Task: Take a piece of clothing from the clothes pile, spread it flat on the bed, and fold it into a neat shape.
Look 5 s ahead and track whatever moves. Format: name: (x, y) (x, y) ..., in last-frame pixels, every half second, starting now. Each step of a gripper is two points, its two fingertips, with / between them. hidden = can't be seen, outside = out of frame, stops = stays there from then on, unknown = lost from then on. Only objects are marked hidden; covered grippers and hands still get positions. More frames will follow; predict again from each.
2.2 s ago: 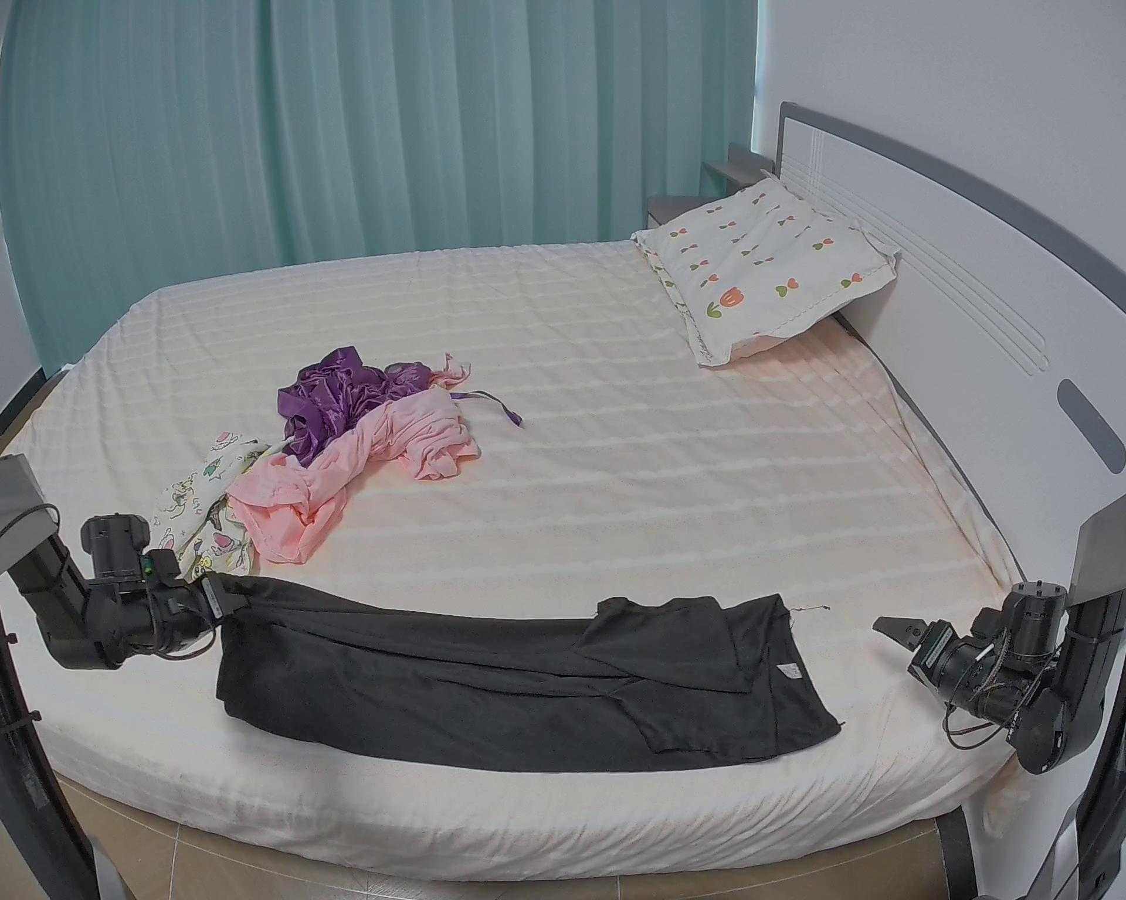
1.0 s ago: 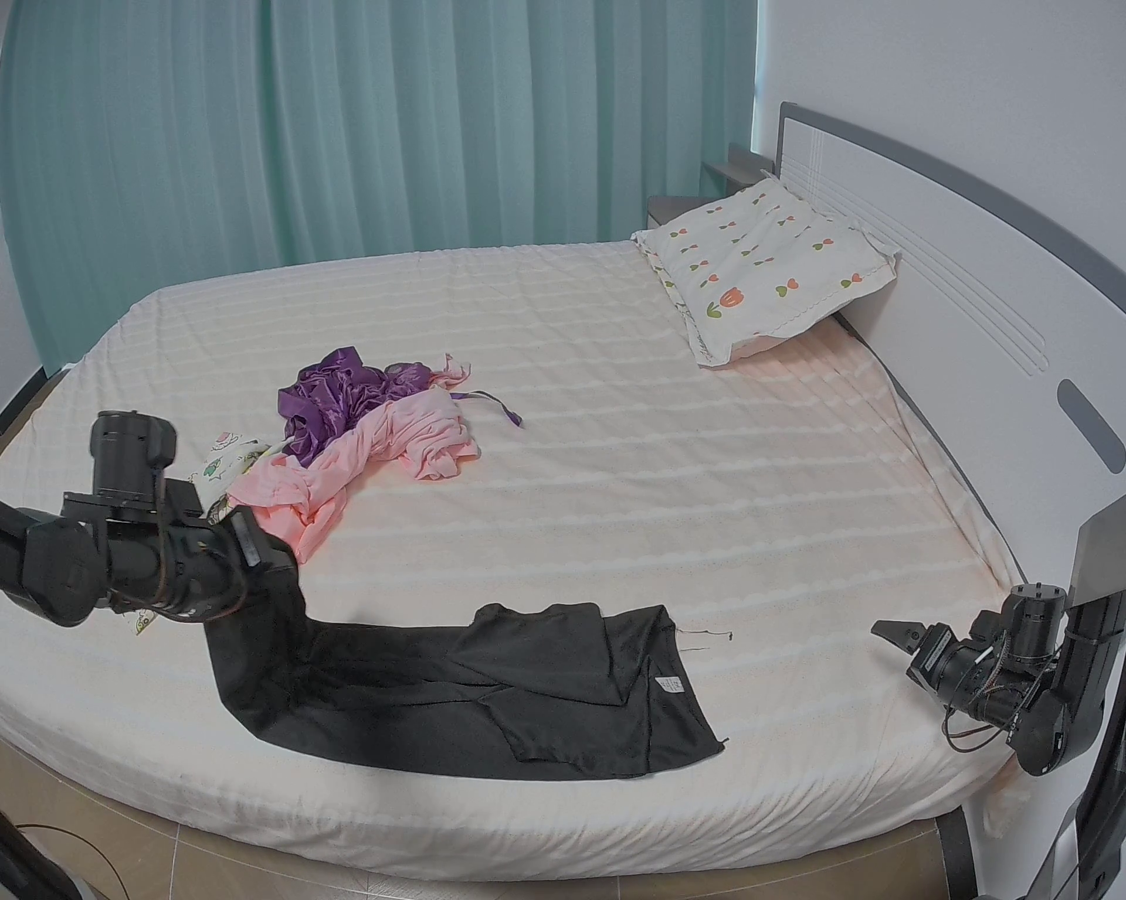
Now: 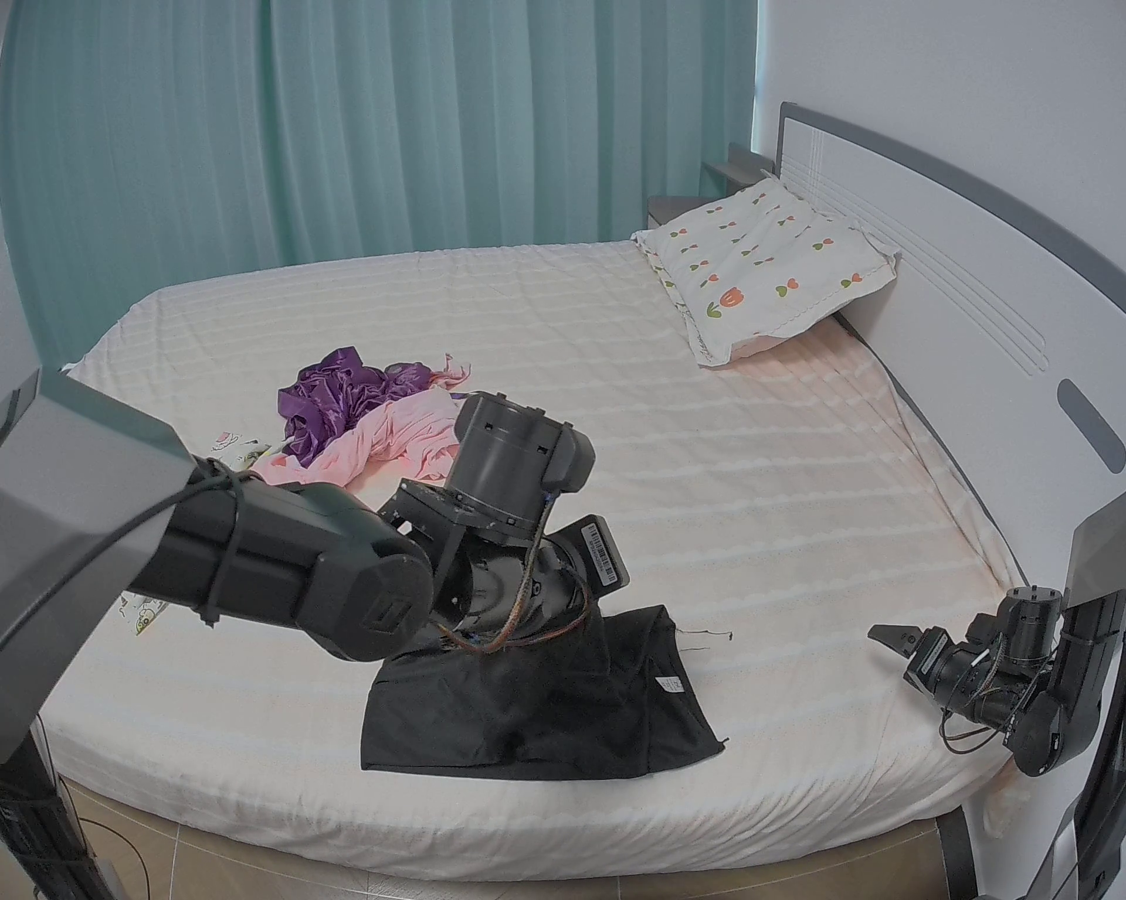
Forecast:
black trousers: (537, 687) (539, 687) (538, 691) (535, 696) (531, 701) (531, 701) (534, 682) (536, 673) (568, 671) (639, 671) (703, 673)
robot's left gripper: (590, 580)/(597, 576) (607, 576)/(614, 573) (608, 580)/(615, 576) (617, 587)/(625, 583) (605, 620)/(696, 569) (515, 627)/(602, 569) (424, 658)/(494, 596) (371, 682)/(430, 619) (348, 698)/(400, 631) (332, 694)/(378, 626) (337, 700)/(382, 634)
robot's right gripper: (873, 630)/(907, 672) (870, 633)/(904, 675) (869, 633)/(903, 675) (868, 634)/(902, 676) (867, 635)/(901, 677) (867, 637)/(901, 678) (864, 639)/(899, 680) (862, 640)/(898, 681) (848, 650)/(886, 689) (844, 642)/(886, 680) (827, 642)/(874, 676)

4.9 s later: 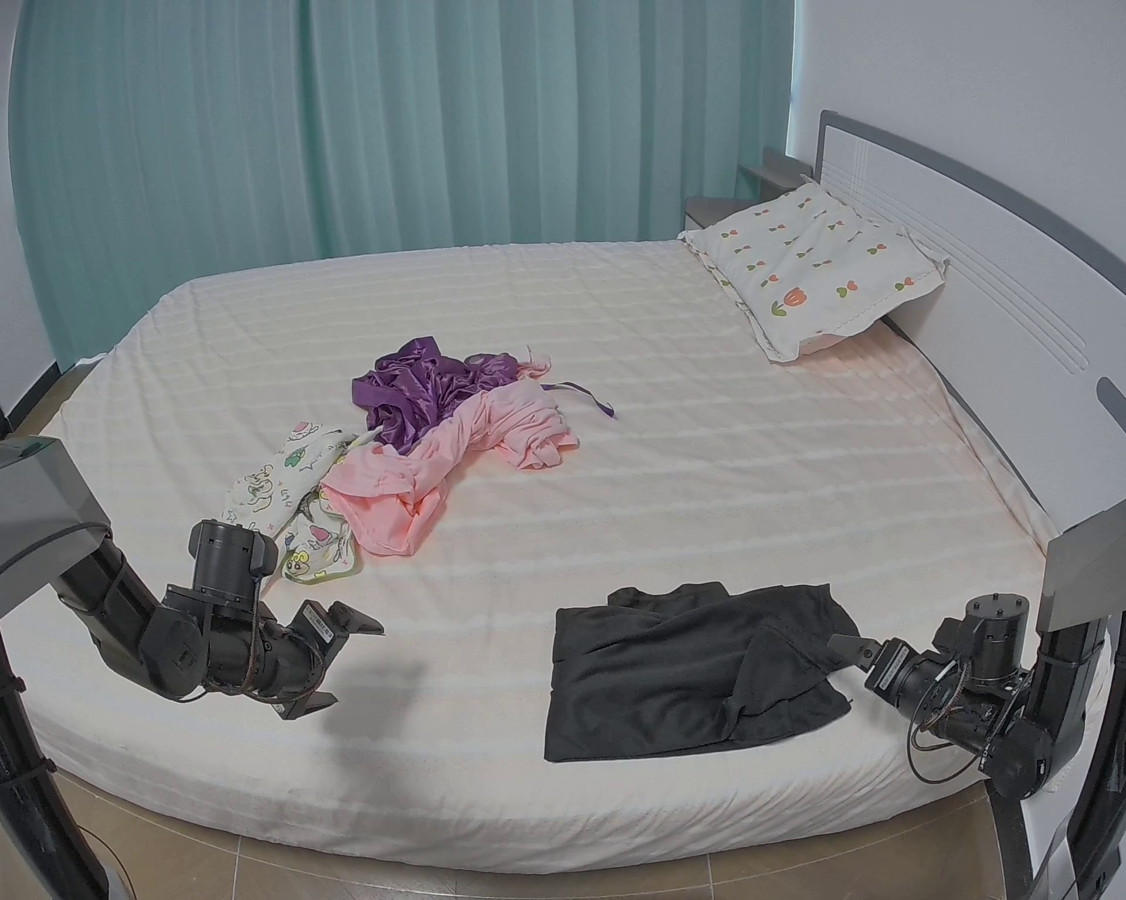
robot's right gripper: (835, 639)/(881, 675) (788, 631)/(851, 649) (748, 627)/(811, 639) (804, 651)/(808, 652) (855, 703)/(859, 703) (868, 732)/(872, 732) (849, 741)/(903, 737) (875, 659)/(938, 665) (871, 572)/(921, 602) (808, 568)/(854, 596) (831, 577)/(838, 582)

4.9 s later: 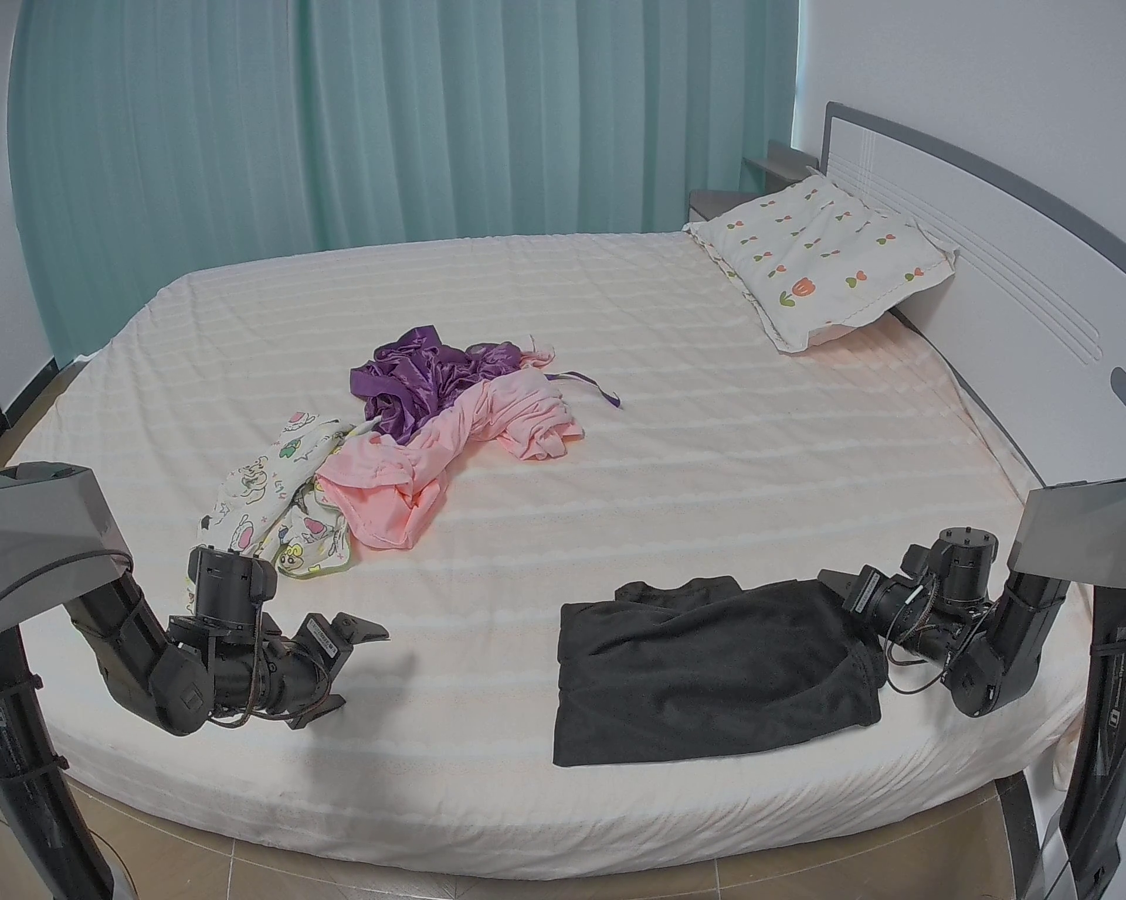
black trousers: (718, 670) (724, 665) (729, 660) (730, 661) (717, 663) (685, 668) (653, 673) stops
robot's left gripper: (344, 700)/(387, 636) (345, 700)/(388, 636) (345, 700)/(388, 637) (345, 701)/(388, 638) (346, 701)/(389, 638) (346, 702)/(389, 639) (346, 703)/(390, 641) (347, 703)/(391, 640) (346, 698)/(386, 631) (341, 672)/(374, 595) (367, 674)/(408, 600)
robot's right gripper: (823, 572)/(844, 586) (843, 553)/(845, 555) (852, 533)/(854, 536) (845, 520)/(875, 563) (859, 544)/(890, 589) (849, 575)/(882, 613) (807, 652)/(845, 669) (765, 706)/(810, 715) (800, 711)/(802, 712) (813, 725)/(815, 725) (818, 742)/(828, 739)

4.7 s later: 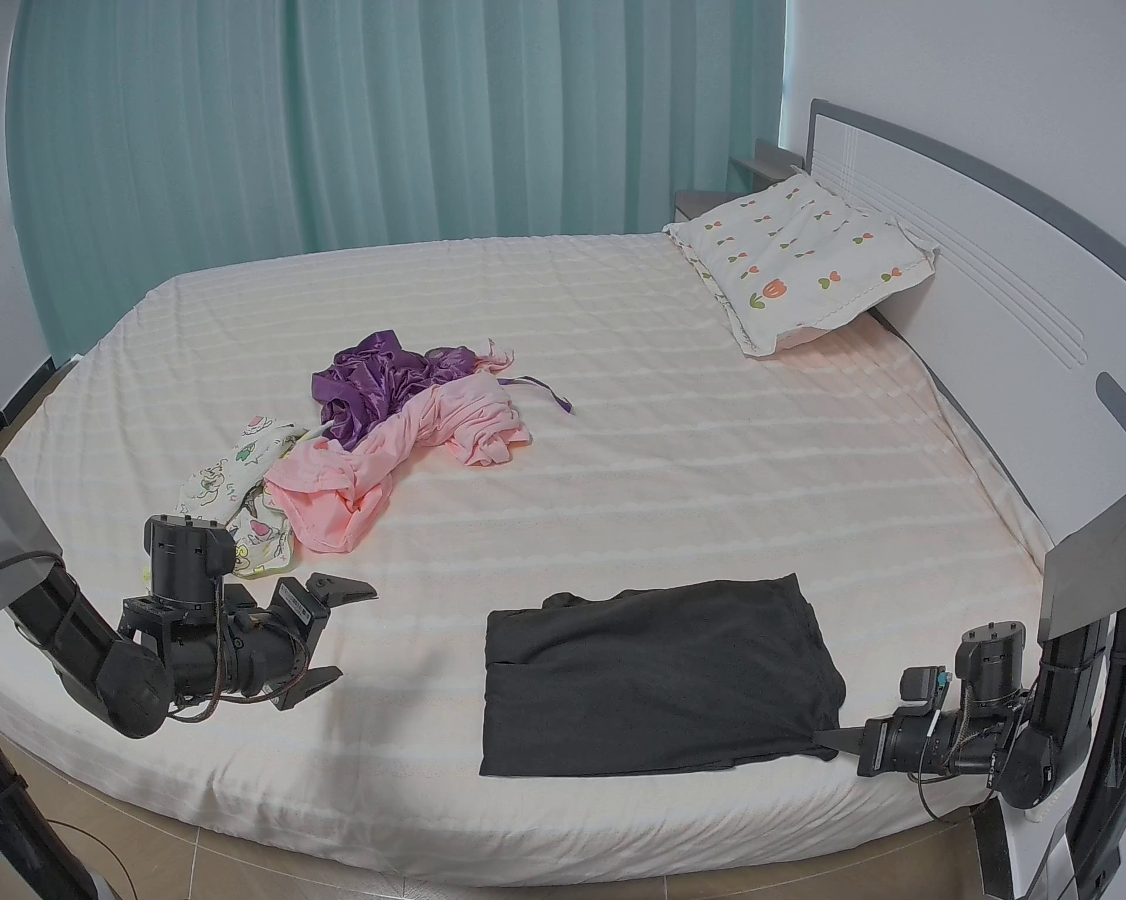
black trousers: (658, 679) (660, 679) (638, 680) (593, 687) (577, 694) (569, 693) (546, 689) (531, 687) stops
robot's left gripper: (341, 671)/(375, 593) (386, 679)/(431, 607) (415, 682)/(464, 612) (403, 654)/(466, 602) (401, 646)/(470, 608) (406, 617)/(410, 614) (389, 605)/(394, 602) (372, 609)/(385, 598) (344, 613)/(395, 553) (349, 625)/(390, 554) (349, 628)/(389, 556)
robot's right gripper: (817, 734)/(820, 733) (801, 733)/(845, 722) (823, 654)/(866, 661) (818, 654)/(861, 662) (817, 657)/(861, 664) (817, 660)/(860, 668) (810, 653)/(851, 664) (765, 621)/(811, 639) (701, 597)/(753, 614) (654, 590)/(710, 605) (678, 591)/(681, 592)

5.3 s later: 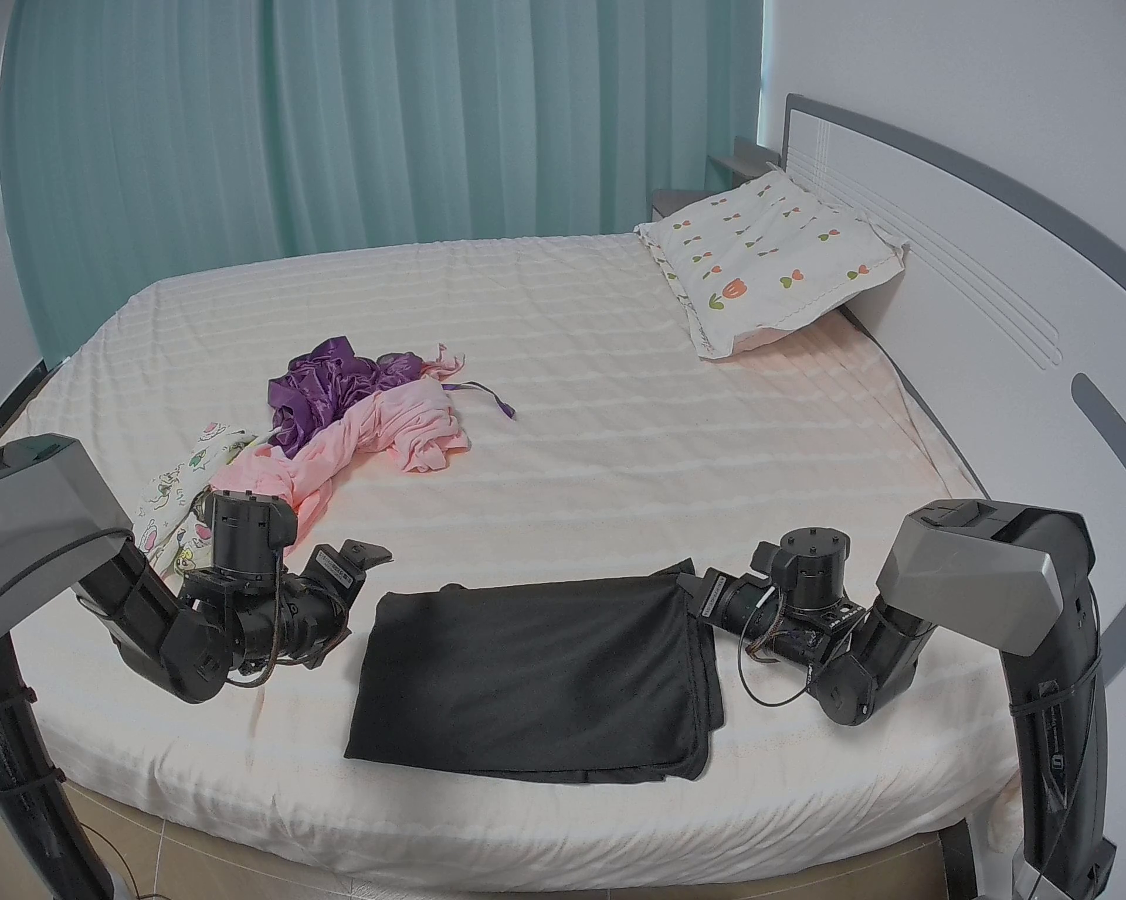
robot's left gripper: (349, 629)/(389, 557) (348, 637)/(388, 566) (347, 648)/(388, 577) (346, 649)/(387, 579) (347, 651)/(388, 581) (344, 649)/(385, 578) (290, 578)/(339, 507) (156, 603)/(222, 563) (64, 681)/(135, 680) (15, 736)/(86, 745) outside/(68, 751)
robot's right gripper: (684, 575)/(687, 577) (676, 588)/(732, 609) (684, 682)/(743, 694) (685, 736)/(694, 737) (699, 750)/(702, 751) (684, 732)/(751, 740) (769, 610)/(837, 629) (907, 560)/(973, 572) (1016, 657)/(1071, 646) (1049, 732)/(1104, 713) (1069, 737)/(1122, 712)

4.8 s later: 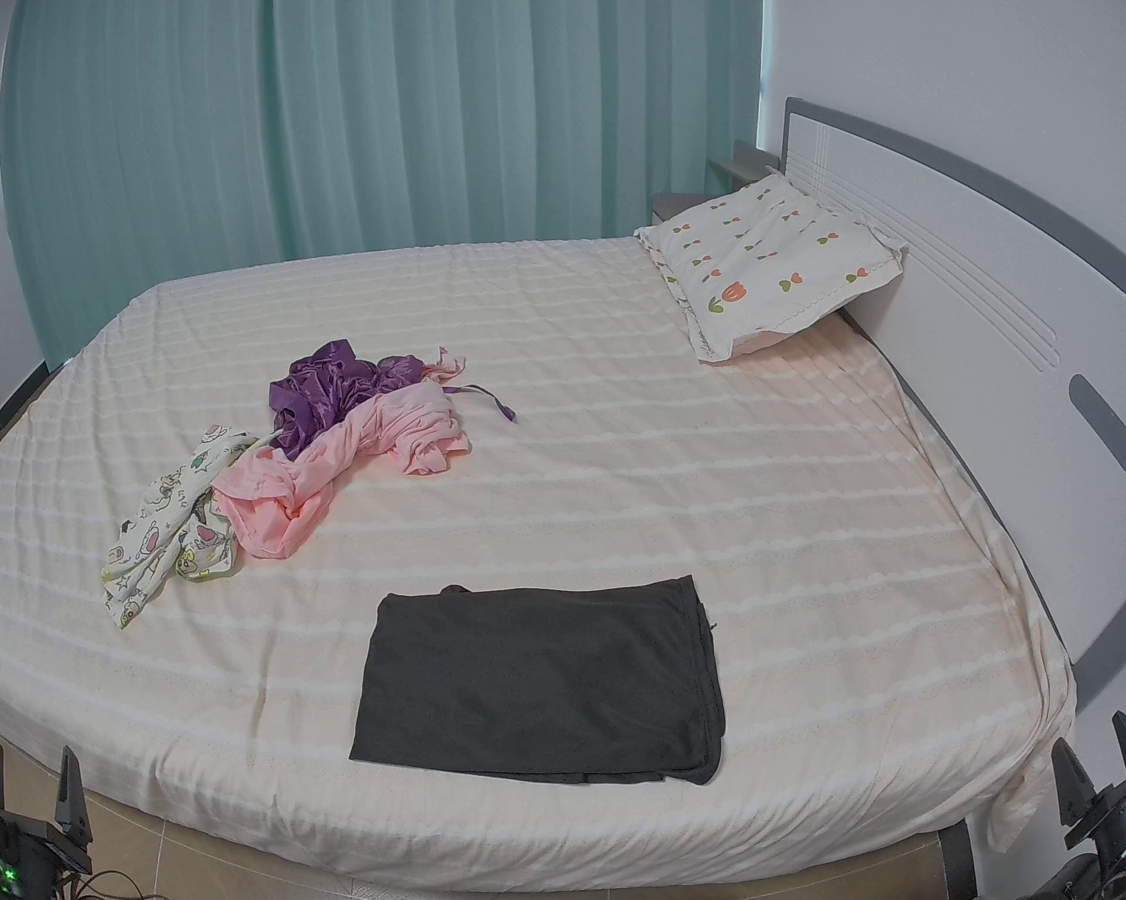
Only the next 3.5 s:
robot's left gripper: (1, 744)/(71, 752) (16, 741)/(89, 760) (35, 737)/(114, 776) (30, 737)/(107, 771) (52, 746)/(133, 792) stops
robot's right gripper: (1061, 738)/(1116, 714) (1078, 735)/outside (1078, 737)/outside (1095, 722)/outside (1053, 766)/(1117, 708) (1059, 757)/(1119, 718) stops

